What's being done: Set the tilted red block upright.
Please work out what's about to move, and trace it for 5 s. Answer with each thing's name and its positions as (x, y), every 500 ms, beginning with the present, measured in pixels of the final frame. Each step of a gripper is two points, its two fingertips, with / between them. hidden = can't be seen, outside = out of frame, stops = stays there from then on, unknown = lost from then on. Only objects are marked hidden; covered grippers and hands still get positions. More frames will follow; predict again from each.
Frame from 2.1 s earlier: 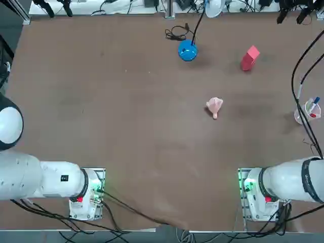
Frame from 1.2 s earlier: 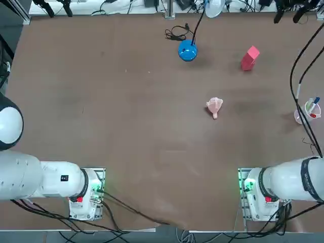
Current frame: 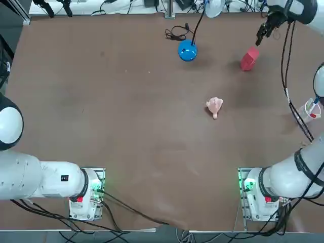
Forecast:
right gripper: (257, 45)/(259, 37) (254, 53)/(256, 44) (252, 56)/(255, 46) (252, 57)/(255, 47) (251, 58)/(254, 48) (251, 59)/(253, 49) (250, 60)/(252, 51) (250, 61)/(251, 52) (250, 61)/(252, 52) (250, 58)/(257, 51) (250, 56)/(262, 50)

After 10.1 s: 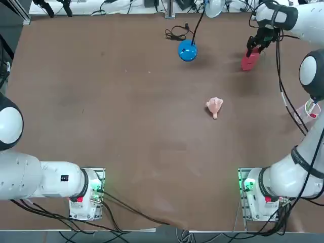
right gripper: (248, 57)/(259, 53) (247, 57)/(259, 53) (247, 57)/(260, 53) (247, 57)/(260, 54) (249, 52)/(262, 50) (253, 43)/(266, 40) (257, 33)/(270, 31) (258, 21)/(270, 20) (259, 11)/(270, 10) stops

